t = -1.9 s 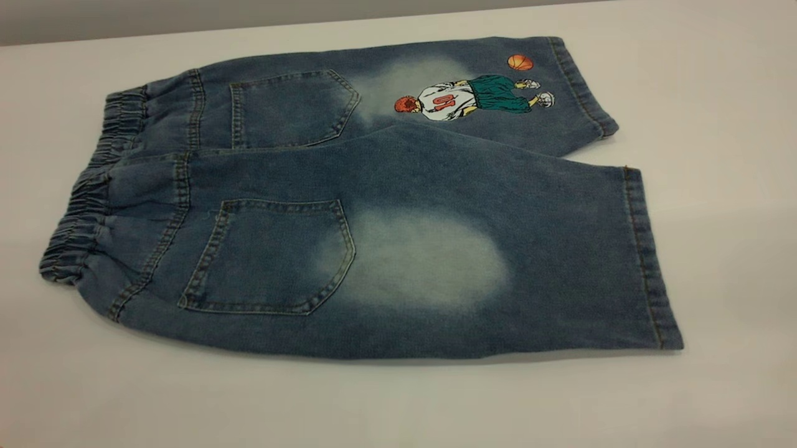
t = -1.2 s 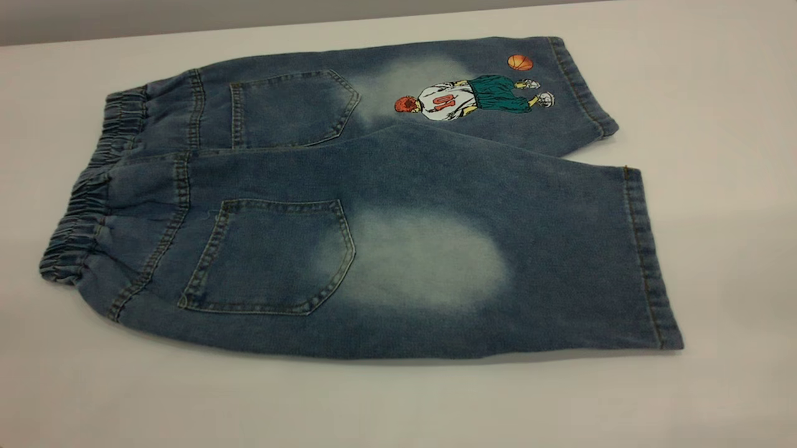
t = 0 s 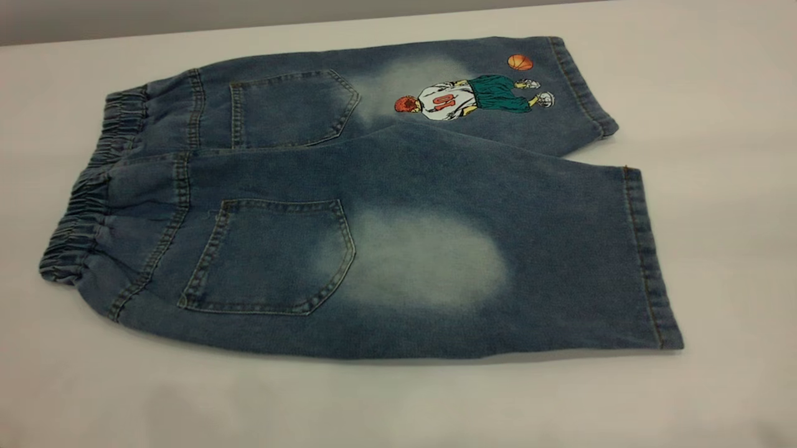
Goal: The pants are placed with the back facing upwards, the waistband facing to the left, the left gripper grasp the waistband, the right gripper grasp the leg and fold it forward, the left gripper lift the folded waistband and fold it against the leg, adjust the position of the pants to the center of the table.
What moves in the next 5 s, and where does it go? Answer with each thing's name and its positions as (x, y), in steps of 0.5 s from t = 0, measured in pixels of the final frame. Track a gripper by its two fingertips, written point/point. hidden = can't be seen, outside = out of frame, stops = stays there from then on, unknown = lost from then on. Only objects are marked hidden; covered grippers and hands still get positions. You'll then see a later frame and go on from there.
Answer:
blue denim pants: (367, 205) (367, 205) (367, 205) (367, 205) (367, 205) (367, 205) (364, 207) (360, 209) (360, 209) (358, 208) (352, 217)
robot's left gripper: outside outside outside (14, 283)/(66, 269) (38, 309)/(87, 294) (65, 307)/(80, 302) (53, 274)/(65, 270) (48, 256)/(61, 251) (49, 255)/(62, 250) (51, 253)/(64, 248) (51, 260)/(64, 255)
robot's right gripper: outside outside (771, 65)/outside (773, 58)/outside (773, 56)/outside (758, 91)/outside (696, 204)/(744, 222) (651, 337)/(694, 355) (624, 359)/(665, 379) (570, 337)/(603, 359) (556, 332)/(558, 333)

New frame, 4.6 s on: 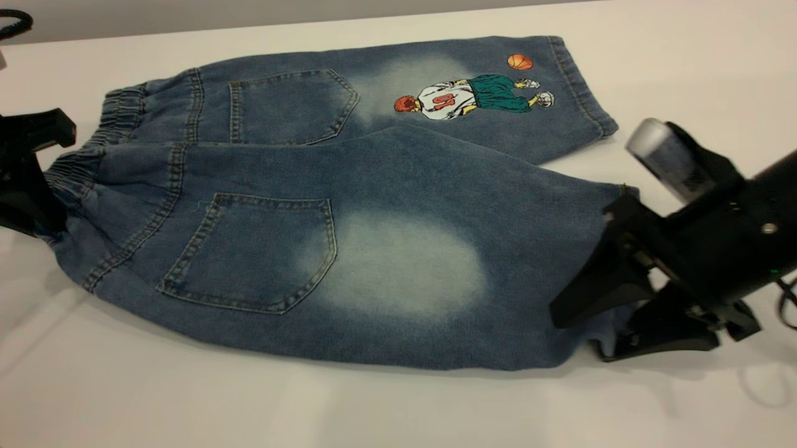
blue denim pants: (357, 208) (350, 219) (343, 230) (342, 245) (339, 248) (320, 179) (300, 110) (299, 133) (298, 141) (291, 148) (290, 149)
robot's left gripper: (51, 253)/(64, 249) (51, 266)/(64, 262) (27, 307)/(41, 303) outside/(7, 360) (19, 248)/(33, 237) (38, 134)/(47, 119) outside outside (60, 157)/(66, 147) (48, 154)/(87, 124) (16, 64)/(71, 49)
robot's right gripper: (558, 338)/(588, 358) (558, 326)/(560, 327) (628, 359)/(630, 360) (695, 366)/(697, 367) (713, 229)/(715, 230) (609, 70)/(611, 71) (518, 45)/(520, 46) (485, 47)/(486, 48) (482, 46)/(485, 48) (444, 1)/(485, 28) (298, 73)/(344, 88)

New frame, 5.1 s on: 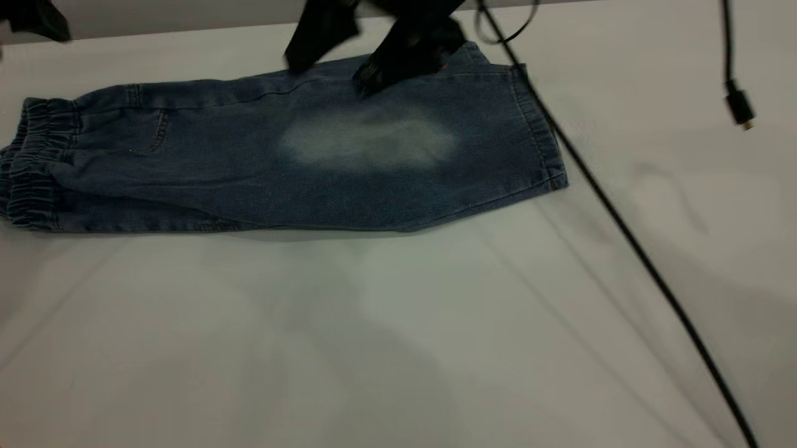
blue denim pants: (290, 149) (290, 149) (291, 149) (308, 147) (361, 137) (384, 131) (385, 131) (394, 131) (397, 131) (398, 131) (411, 128)
robot's left gripper: (23, 68)/(75, 51) (1, 134)/(43, 109) outside/(34, 125) outside/(33, 121) outside/(44, 125) (78, 197)/(113, 166) (121, 203)/(154, 168) (105, 225)/(142, 191) (86, 233)/(127, 198) (130, 235)/(163, 193) (155, 249)/(186, 210)
robot's right gripper: (286, 86)/(334, 95) (249, 109)/(300, 111) (230, 146)/(279, 144) (319, 170)/(365, 157) (414, 149)/(458, 131) (364, 65)/(411, 51) (364, 68)/(411, 54) (363, 68)/(410, 54) (351, 69)/(398, 57) stops

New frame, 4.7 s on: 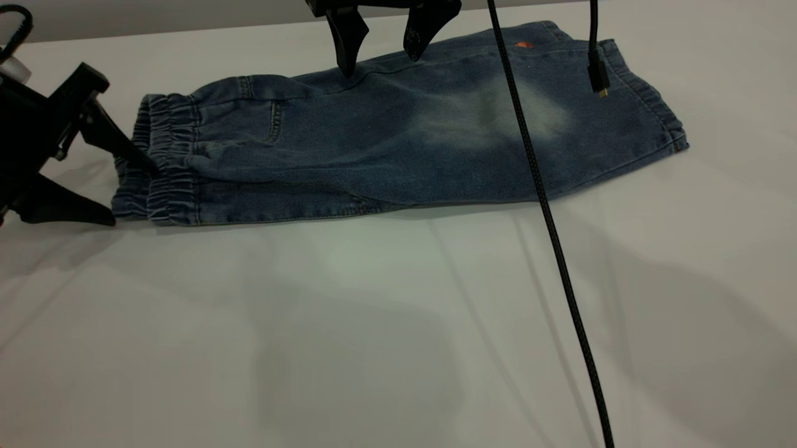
blue denim pants: (398, 131) (418, 126) (414, 126) (399, 122) (355, 132) (327, 140) (334, 141) (350, 140) (379, 139) (405, 150) (410, 160)
robot's left gripper: (124, 239)/(157, 199) (173, 238)/(197, 209) (166, 208)/(173, 201) (137, 104)/(144, 97) (80, 28)/(88, 20) outside outside outside outside (460, 94)/(469, 92) (438, 46)/(481, 42)
robot's right gripper: (350, 67)/(397, 54) (344, 68)/(391, 56) (323, 113)/(369, 104) (286, 157)/(330, 150) (264, 127)/(309, 116) (359, 132)/(399, 116) (297, 170)/(340, 157) outside outside outside outside

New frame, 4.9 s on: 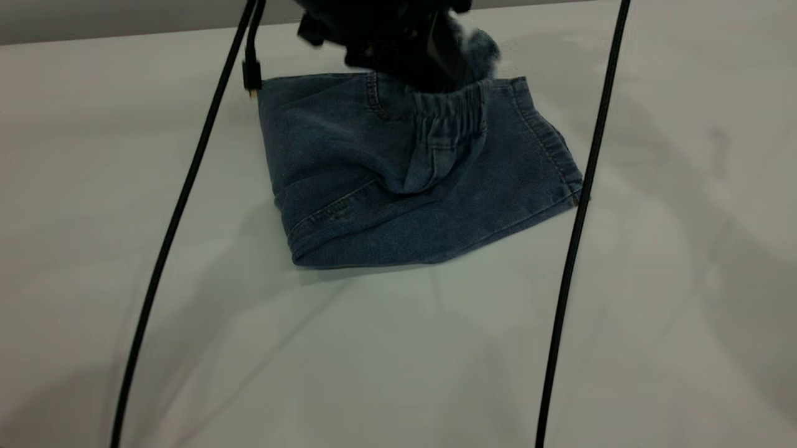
blue denim pants: (410, 159) (412, 161) (413, 163) (414, 163) (418, 163) (426, 163) stops
robot's left gripper: (446, 78)/(483, 74) outside outside outside outside outside outside outside outside outside outside
robot's right gripper: outside outside (402, 14)/(448, 12) (416, 150)/(456, 135) (423, 179)/(462, 170) (424, 176)/(468, 174) (414, 165)/(458, 170) outside outside outside outside

